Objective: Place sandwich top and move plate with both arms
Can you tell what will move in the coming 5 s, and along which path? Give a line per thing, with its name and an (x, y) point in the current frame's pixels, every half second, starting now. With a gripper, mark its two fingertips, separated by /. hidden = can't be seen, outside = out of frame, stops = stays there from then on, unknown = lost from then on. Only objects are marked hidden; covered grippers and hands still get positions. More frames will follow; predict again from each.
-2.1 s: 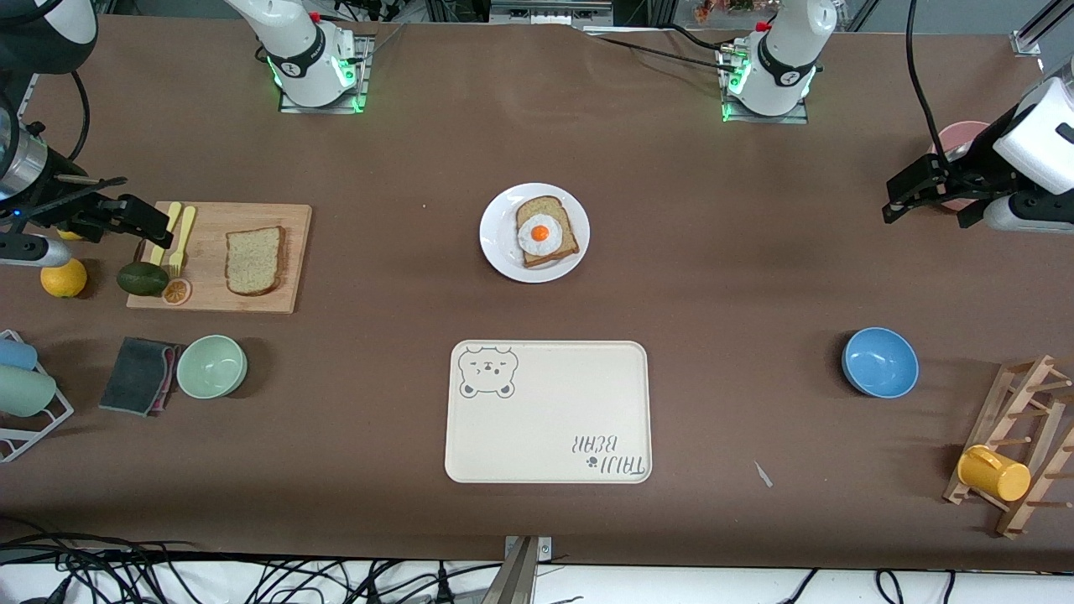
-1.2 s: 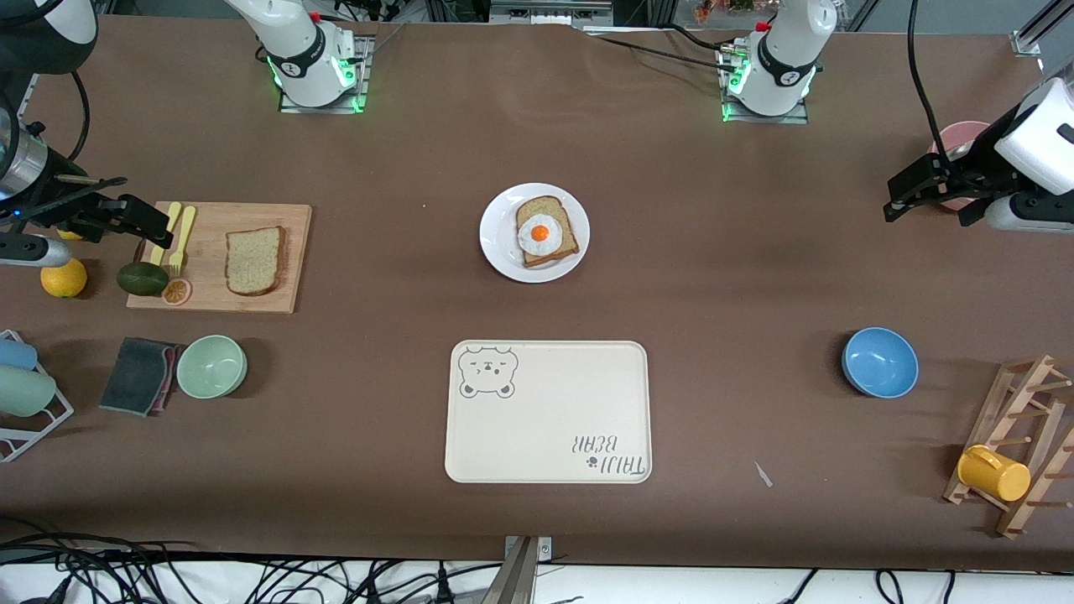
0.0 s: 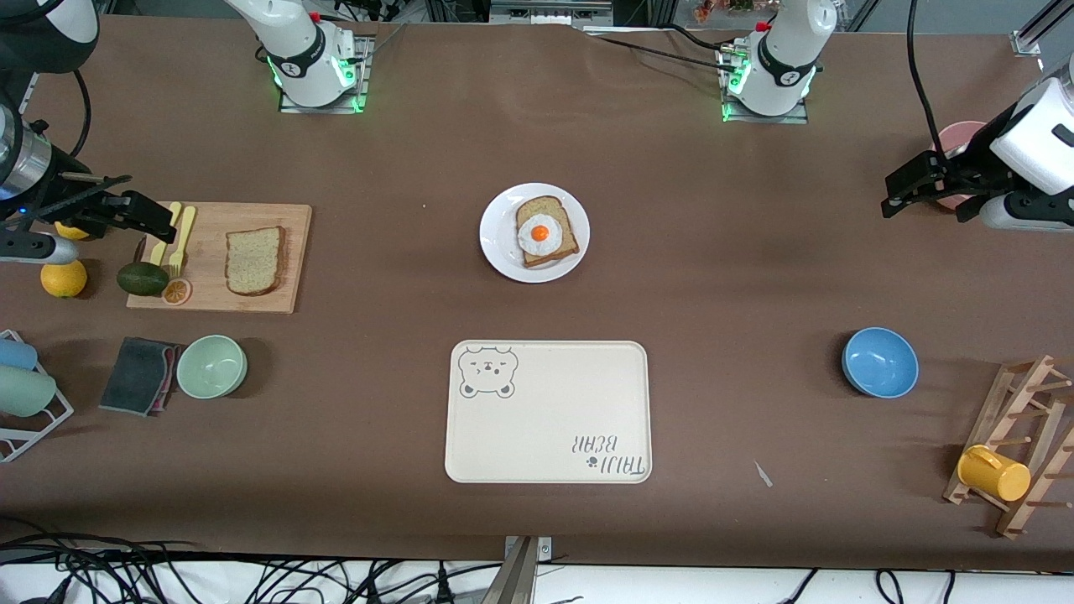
robot's right gripper: (106, 232)/(170, 237) (134, 237)/(193, 242) (200, 246)/(249, 250) (231, 239)/(273, 240) (253, 256)/(291, 259) (261, 260)/(288, 262) (263, 260)/(280, 261) (268, 258)/(273, 259) (262, 245)/(262, 245) (249, 253)/(260, 253) (252, 258)/(273, 259)

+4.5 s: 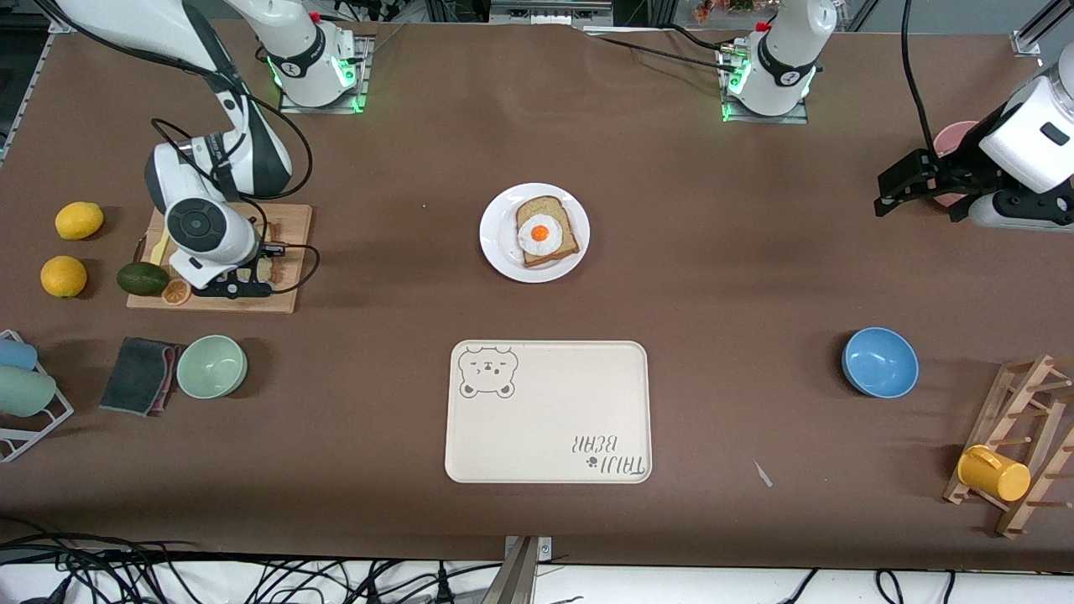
plain bread slice: (253, 260) (253, 260) (253, 260) (253, 260) hidden hidden hidden (403, 242) (469, 237) (534, 232) hidden
robot's left gripper: (879, 209)/(948, 215) (880, 209)/(949, 215) (890, 215)/(959, 212) (894, 220)/(961, 215) (890, 221)/(957, 217) (913, 221)/(979, 214) (936, 223)/(1001, 214) (930, 226)/(995, 217) (932, 227)/(996, 216) (919, 232)/(983, 221) (913, 236)/(976, 226)
robot's right gripper: (249, 253)/(261, 254) (252, 258)/(273, 260) (260, 260)/(280, 261) (265, 261)/(271, 262) (267, 259)/(272, 259) (268, 261)/(272, 261) (309, 266)/(314, 266) (427, 229)/(431, 229) (508, 236)/(513, 237) (538, 228)/(542, 229) (540, 226)/(544, 226)

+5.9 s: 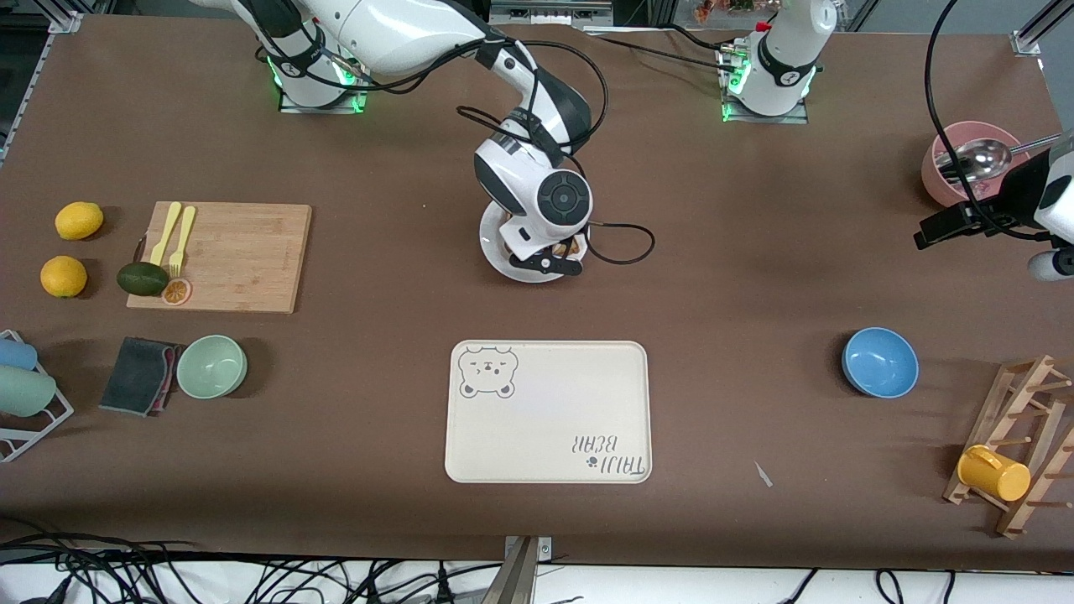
robot's left gripper: (919, 241)/(981, 230) (914, 243)/(976, 233) (922, 246)/(984, 233) (944, 242)/(1005, 226) (923, 243)/(982, 228) (879, 240)/(930, 228) (851, 258)/(898, 248) (803, 250)/(845, 242) (729, 243)/(761, 238) (684, 229)/(709, 236) (623, 233)/(644, 241)
robot's right gripper: (533, 223)/(557, 226) (490, 244)/(537, 257) (391, 271)/(444, 287) (303, 257)/(361, 269) (235, 251)/(292, 260) (165, 216)/(223, 223) (125, 203)/(189, 208) (117, 206)/(183, 212) (121, 217)/(186, 221) (122, 219)/(188, 222) (136, 221)/(201, 223)

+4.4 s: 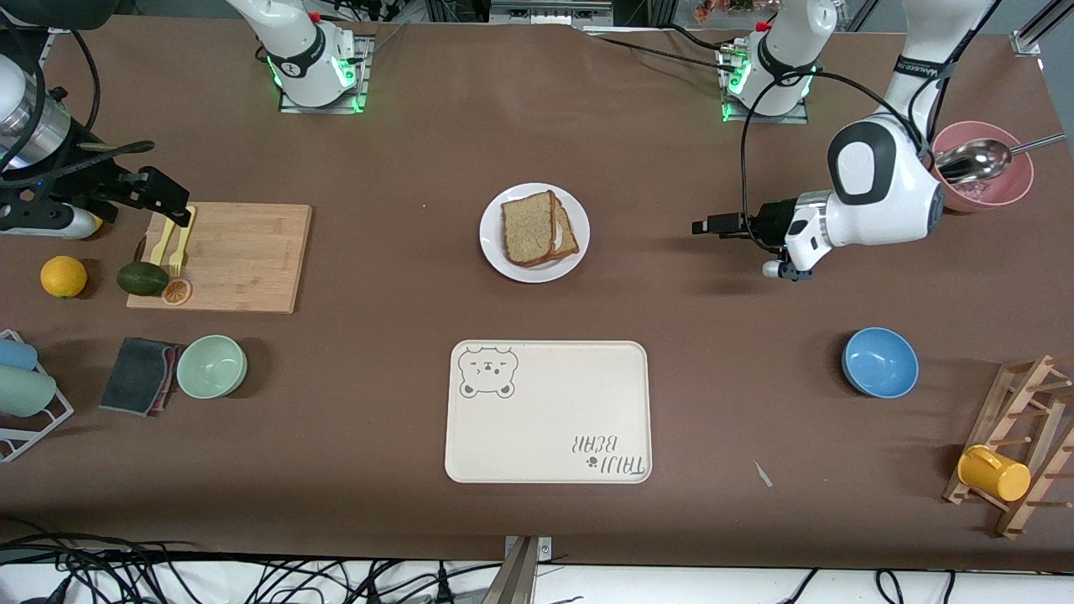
plain bread slice: (529, 228) (529, 228) (529, 228) (529, 228) (529, 228) (529, 228) (527, 229) (524, 238) (527, 278) (537, 332) (548, 385)
white round plate: (534, 232) (534, 232) (534, 232) (534, 232) (534, 232) (534, 232) (533, 233) (531, 243) (535, 282) (545, 335) (557, 385)
bread slice with fried egg: (545, 232) (545, 232) (545, 232) (545, 232) (545, 232) (545, 232) (545, 232) (543, 241) (548, 277) (558, 328) (570, 377)
robot's left gripper: (693, 228)/(718, 233) (633, 234)/(655, 242) (604, 233)/(623, 240) (583, 228)/(602, 236) (573, 225)/(590, 232) (570, 222)/(583, 227) (573, 224)/(577, 225) (571, 229)/(572, 229) (574, 262)/(575, 262) (585, 305)/(586, 305) (592, 356)/(593, 356)
robot's right gripper: (117, 217)/(184, 221) (130, 222)/(195, 225) (134, 222)/(198, 224) (124, 222)/(188, 226) (122, 222)/(186, 226) (122, 222)/(186, 226) (126, 222)/(190, 226) (127, 222)/(191, 225) (128, 222)/(192, 225) (118, 223)/(184, 229) (96, 230)/(163, 238)

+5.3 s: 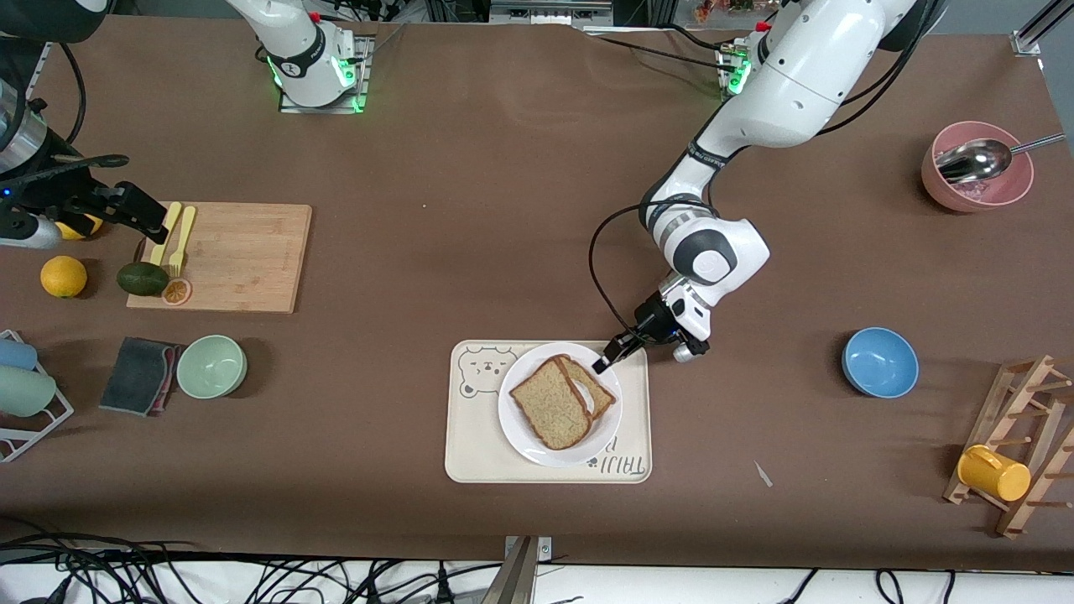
robot's left gripper: (594, 370)/(595, 369) (592, 377)/(593, 377) (592, 380)/(598, 378) (593, 371)/(605, 367) (604, 322)/(624, 319) (627, 293)/(650, 291) (650, 269)/(678, 275) (705, 271)/(741, 276) (729, 278)/(768, 283) (733, 287)/(773, 290) (741, 317)/(778, 314)

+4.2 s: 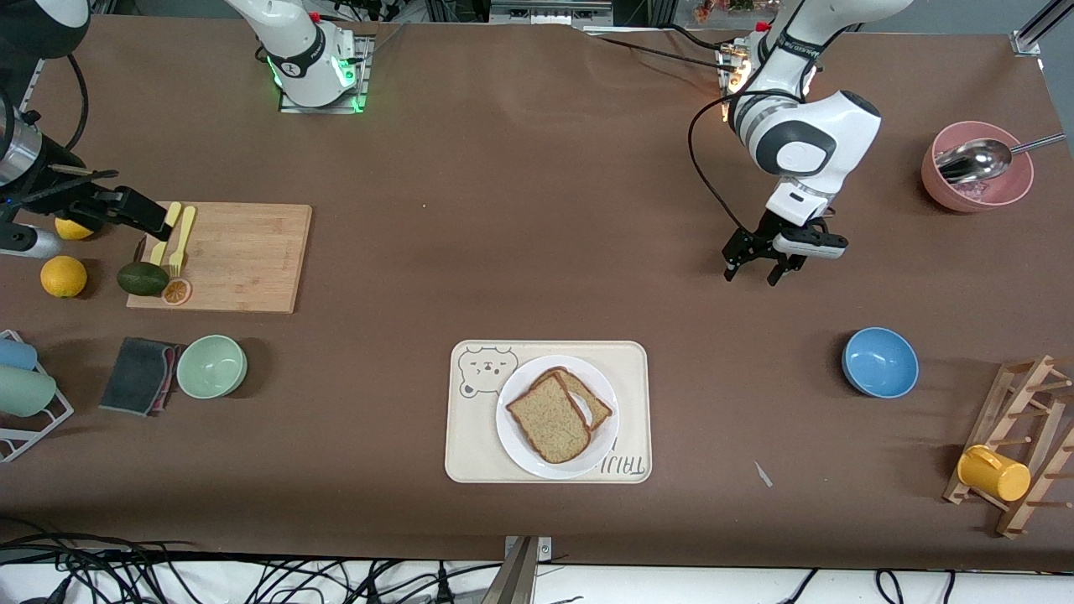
robot's left gripper: (729, 280)/(769, 284) (738, 298)/(777, 299) (745, 328)/(781, 324) (764, 353)/(796, 343) (801, 348)/(841, 334) (855, 327)/(904, 308) (919, 301)/(972, 279) (931, 266)/(988, 246) (928, 235)/(990, 217) (931, 204)/(996, 192) (916, 196)/(981, 187)

